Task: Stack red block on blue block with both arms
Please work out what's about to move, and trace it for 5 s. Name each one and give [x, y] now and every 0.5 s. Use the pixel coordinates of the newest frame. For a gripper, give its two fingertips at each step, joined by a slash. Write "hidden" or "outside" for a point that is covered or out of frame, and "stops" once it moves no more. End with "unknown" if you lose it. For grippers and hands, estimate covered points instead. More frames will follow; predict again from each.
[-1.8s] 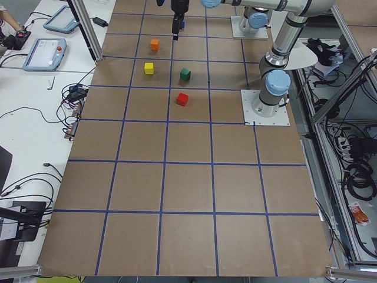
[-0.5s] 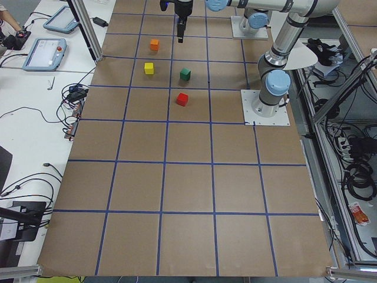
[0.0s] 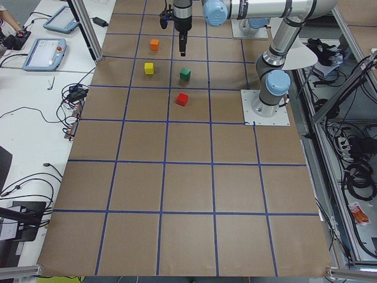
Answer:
red block: [183, 100] [183, 100] [183, 100] [183, 100] [181, 96] [173, 76] [168, 59] [169, 52] [169, 54] [170, 57] [170, 58]
robot's left gripper: [183, 55]/[184, 43] [181, 83]/[183, 70] [180, 97]/[185, 86] [181, 104]/[186, 93] [180, 103]/[183, 96] [171, 86]/[173, 80] [170, 63]/[171, 57] [170, 56]/[171, 50] [171, 59]/[172, 53] [168, 59]/[170, 52] [161, 55]/[163, 45]

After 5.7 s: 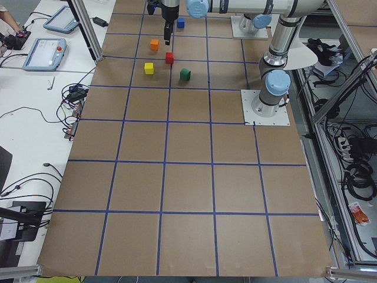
red block: [170, 58] [170, 58] [170, 58] [170, 58] [170, 58] [169, 56] [169, 54] [169, 52] hidden hidden [179, 12]
robot's right gripper: [173, 15]/[174, 7] [169, 34]/[169, 26] [170, 46]/[169, 37] [168, 53]/[168, 45] [169, 60]/[169, 52] [170, 61]/[170, 54] [170, 59]/[170, 54] [168, 38]/[169, 33] [173, 15]/[175, 11] [178, 11]/[179, 6] [179, 12]/[179, 8]

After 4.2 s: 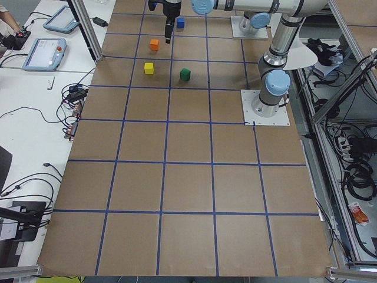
robot's right gripper: [176, 12]/[177, 7] [178, 12]/[178, 7] [180, 12]/[180, 8] [182, 14]/[181, 9] [182, 16]/[181, 12] [184, 18]/[183, 14] [183, 19]/[182, 15] [183, 19]/[182, 14] [183, 16]/[182, 9] [186, 3]/outside outside

